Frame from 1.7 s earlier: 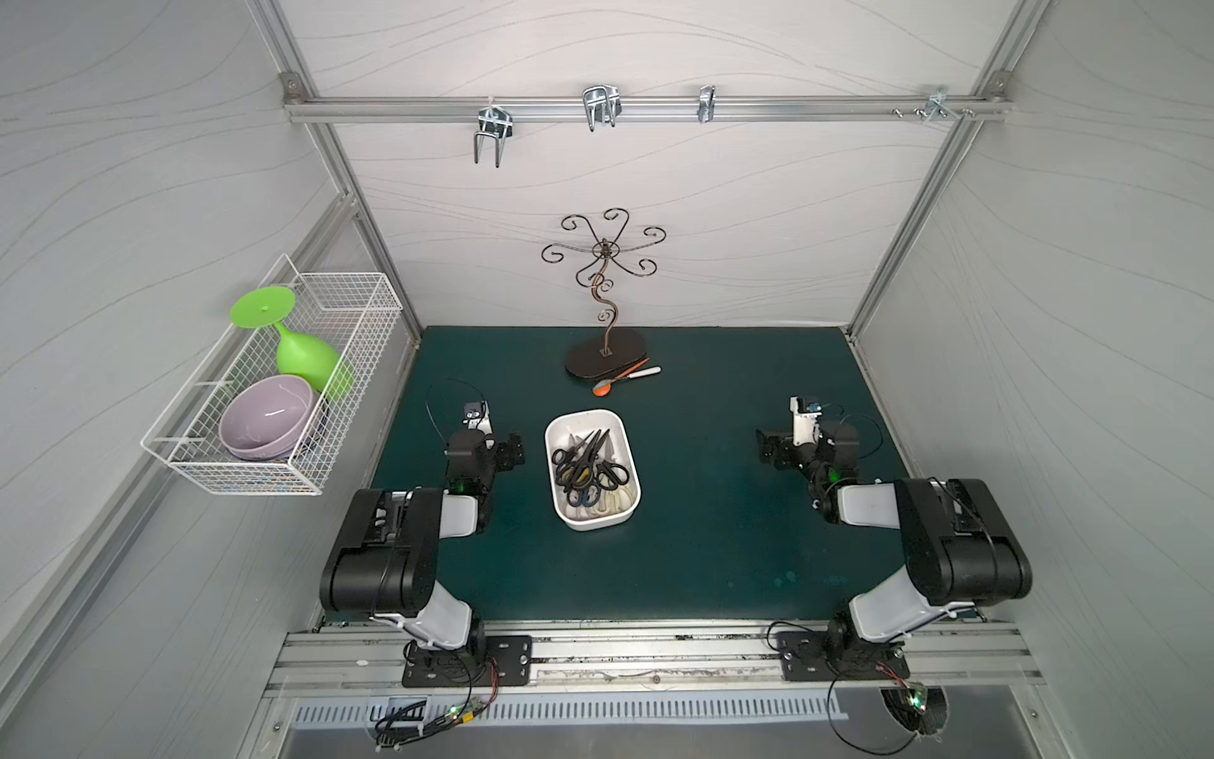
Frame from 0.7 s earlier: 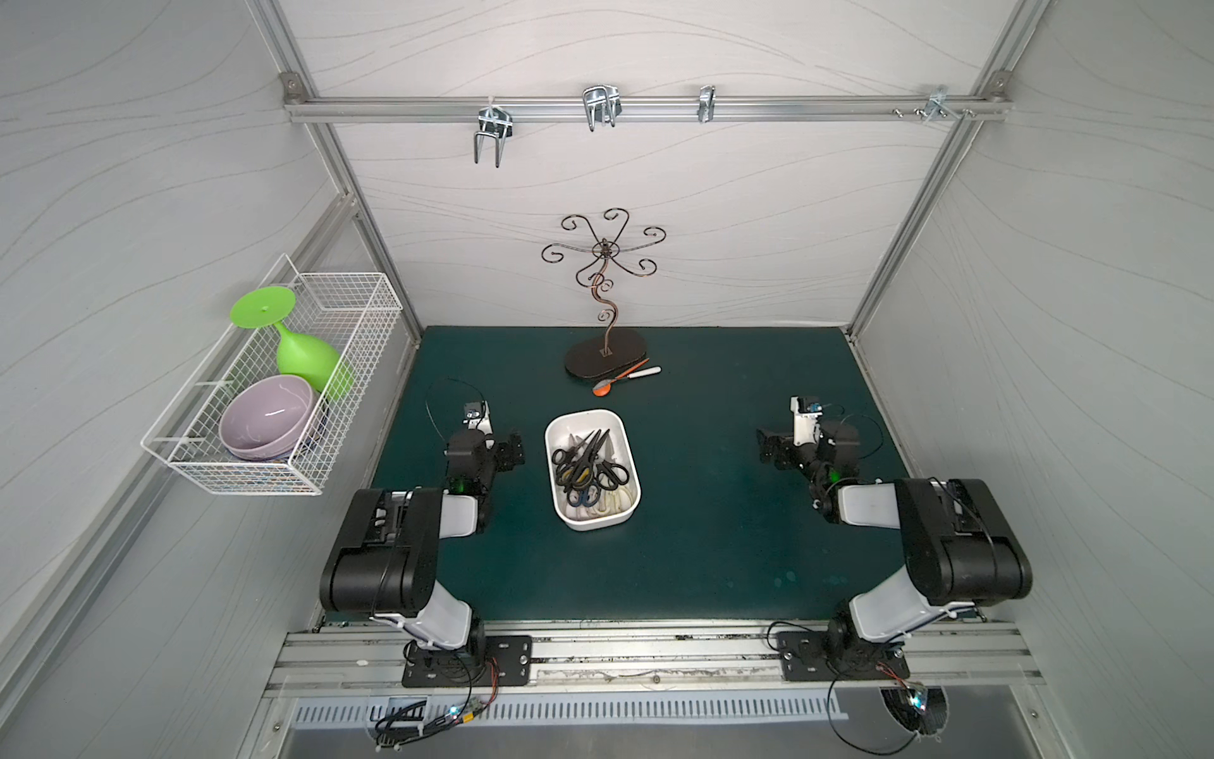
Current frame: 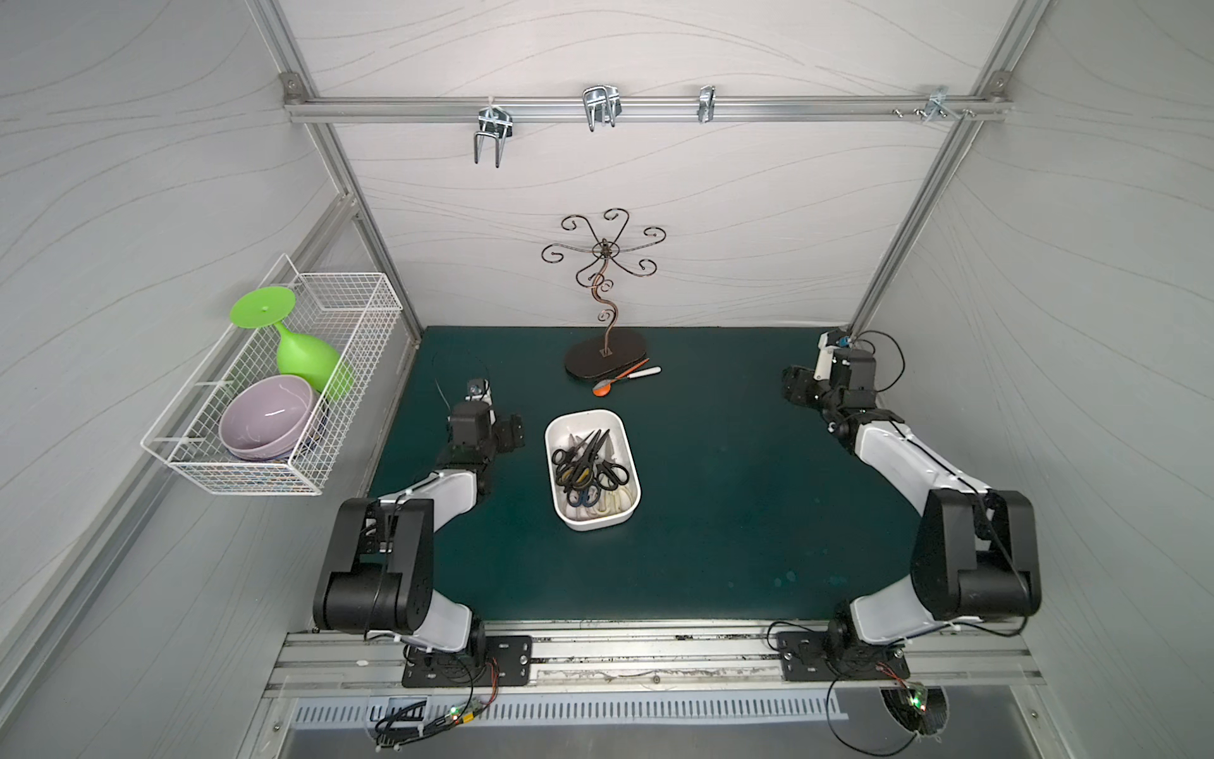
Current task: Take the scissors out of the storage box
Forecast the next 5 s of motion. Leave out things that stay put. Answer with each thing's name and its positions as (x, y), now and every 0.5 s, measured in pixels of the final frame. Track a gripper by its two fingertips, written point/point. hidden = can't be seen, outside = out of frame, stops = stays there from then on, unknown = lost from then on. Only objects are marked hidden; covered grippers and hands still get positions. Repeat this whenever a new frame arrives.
all-black scissors: (584, 461) (584, 461) (584, 461) (584, 461) hidden hidden hidden (584, 455) (586, 449) (591, 443) (633, 424)
left gripper: (518, 419)/(522, 442) (507, 419)/(516, 439) (497, 418)/(510, 436) stops
right gripper: (785, 397)/(785, 372) (706, 427)/(713, 410) (627, 456)/(640, 448) (578, 479)/(595, 474) (571, 486)/(586, 480) (573, 485)/(583, 480) (576, 483)/(584, 479) (582, 480)/(589, 476) (590, 475)/(598, 471) (599, 471)/(607, 467) (644, 448)/(650, 442)

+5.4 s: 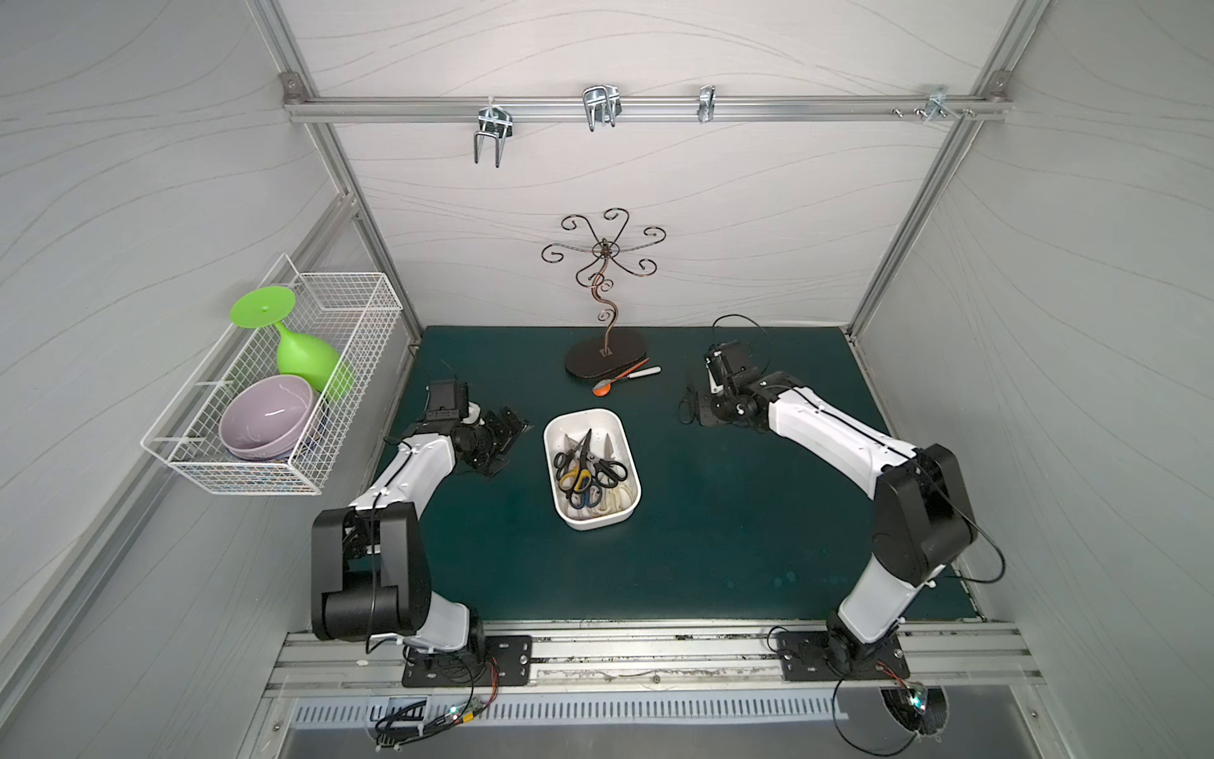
right gripper: (700, 421)/(702, 412) (700, 419)/(704, 412) (690, 418)/(694, 411) (689, 421)/(694, 413) (683, 421)/(692, 413) (647, 426)/(659, 421) (601, 477)/(616, 473) stops

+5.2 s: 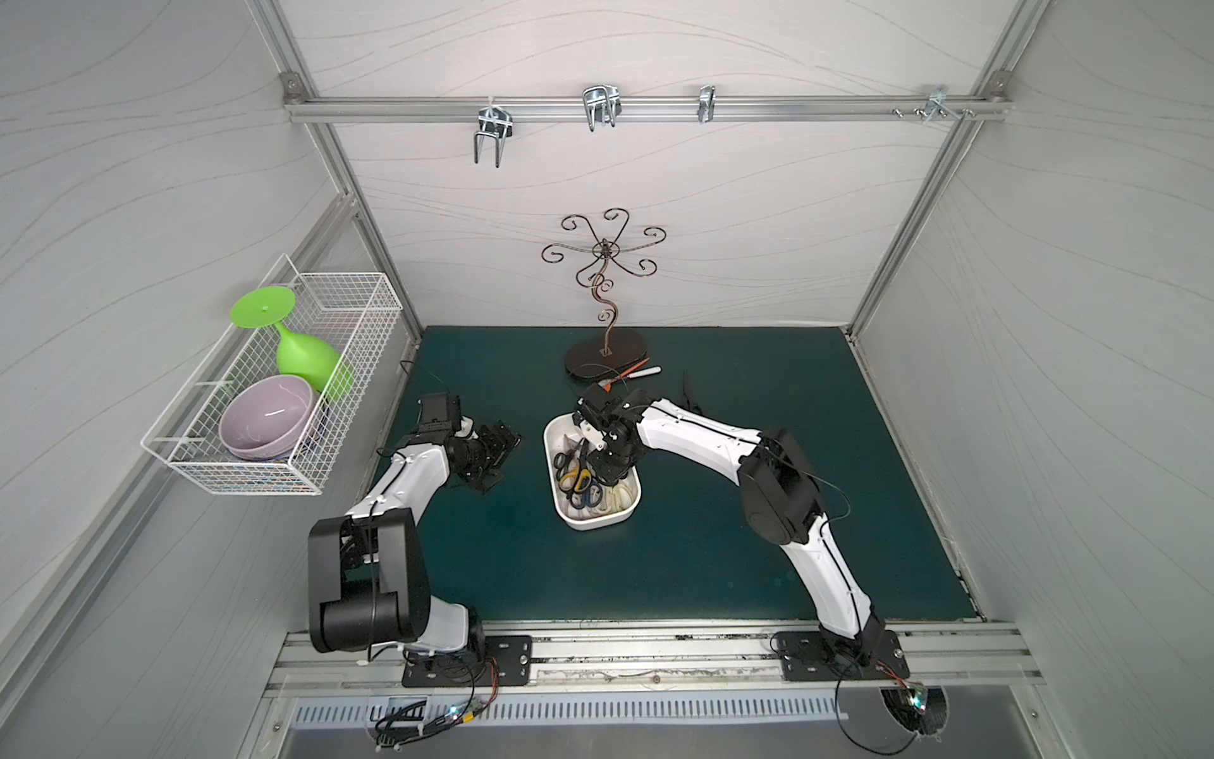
black-handled scissors with silver blades: (609, 465) (610, 464) (613, 465) (618, 458) (622, 455) (678, 424) (729, 395) (720, 399) stops
right gripper: (603, 480)/(613, 476) (606, 479)/(614, 475) (609, 478)/(616, 474) (617, 473)/(625, 469) (622, 471)/(630, 467) (674, 443)/(682, 439) (722, 417)/(729, 414) (716, 419)/(723, 415) stops

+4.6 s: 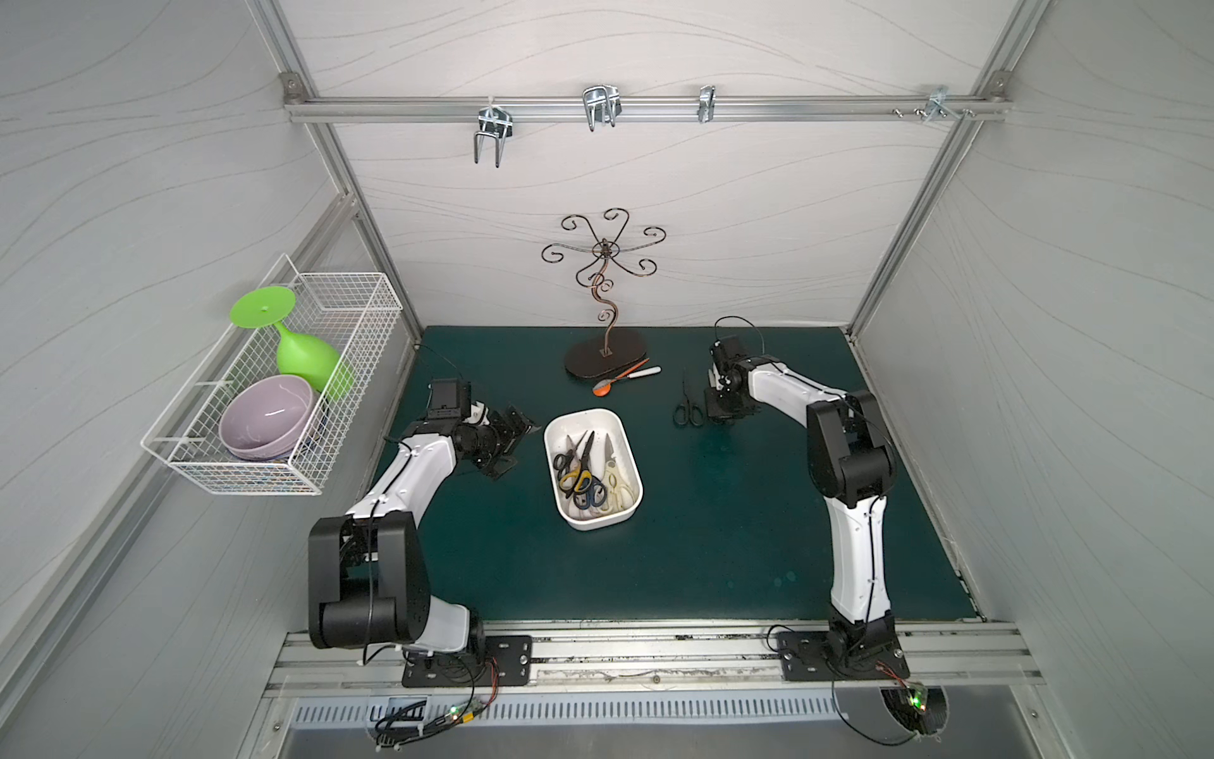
right gripper: (713, 419)/(725, 416) (711, 414)/(726, 412) (697, 404)/(712, 401) (638, 437)/(651, 432) (596, 477)/(611, 473) (584, 484)/(599, 481) stops

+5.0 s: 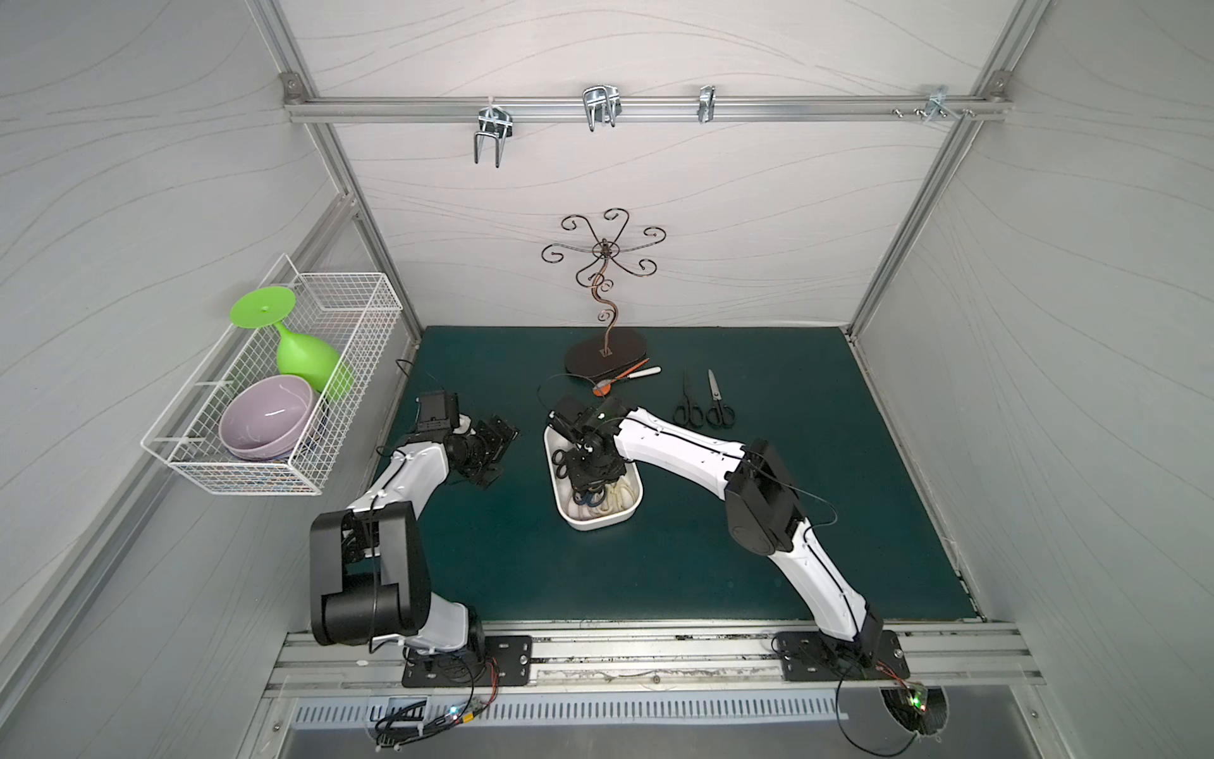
yellow and black scissors: (582, 471) (582, 471) (588, 469) (594, 454) (605, 447) (636, 432) (732, 403) (753, 400) stops
left gripper: (501, 417)/(518, 433) (499, 417)/(516, 433) (497, 416)/(514, 431) (497, 416)/(514, 431) (498, 416)/(515, 431) (505, 413)/(522, 429) (536, 401)/(553, 418) (544, 400)/(563, 417) stops
right gripper: (577, 484)/(590, 480) (579, 486)/(586, 482) (590, 484)/(598, 480) (599, 471)/(607, 467) (611, 464)/(619, 460) (641, 448)/(649, 445) (728, 423)/(736, 419) (750, 417)/(758, 414) (748, 416)/(756, 412) (744, 416)/(759, 414) (745, 397)/(760, 396)

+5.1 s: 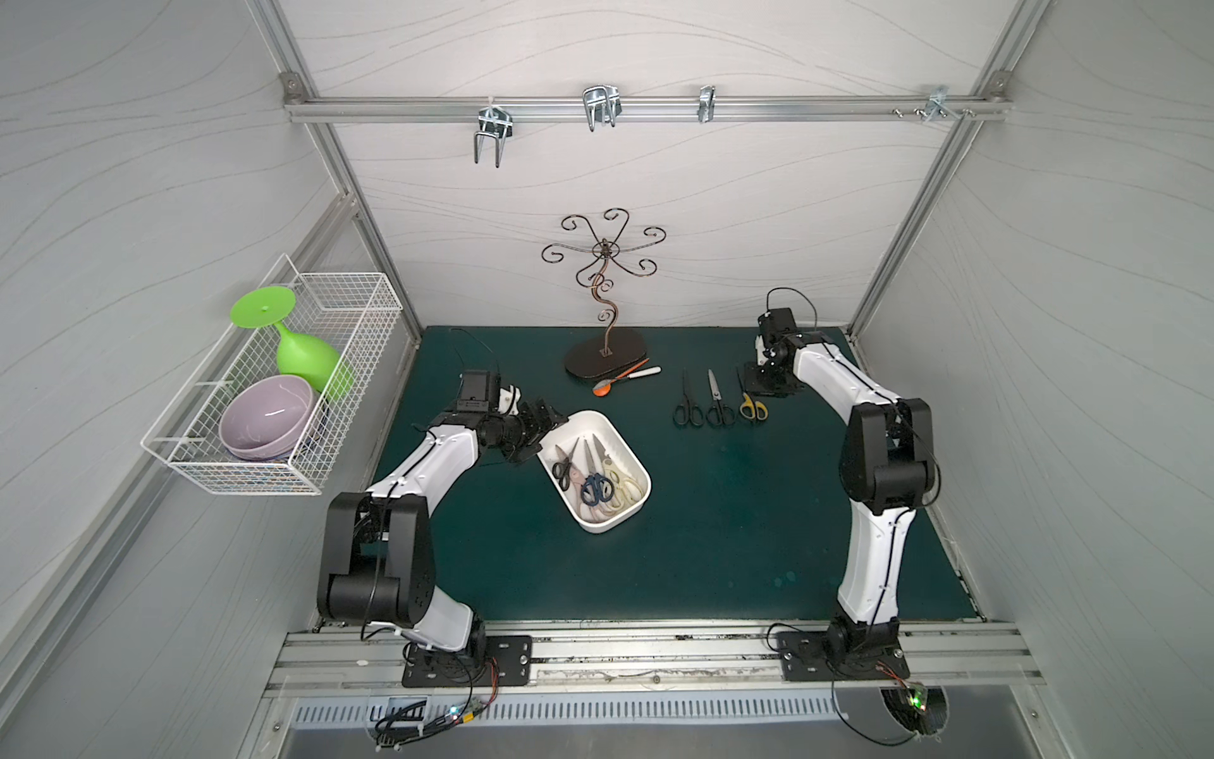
blue-handled scissors: (596, 478) (596, 478) (596, 478) (596, 478) (596, 478) (596, 478) (596, 478) (596, 475) (598, 465) (640, 434) (673, 410)
left gripper: (544, 400)/(563, 417) (512, 414)/(529, 431) (501, 423)/(518, 438) (485, 425)/(500, 437) stops
right gripper: (746, 393)/(761, 393) (654, 417)/(668, 414) (594, 480)/(609, 476) (589, 490)/(604, 486) (586, 501)/(601, 495) (585, 503)/(599, 497) (586, 503)/(595, 497) (588, 499)/(596, 493) (597, 488)/(604, 482) (638, 460)/(646, 455) (671, 438)/(679, 433)

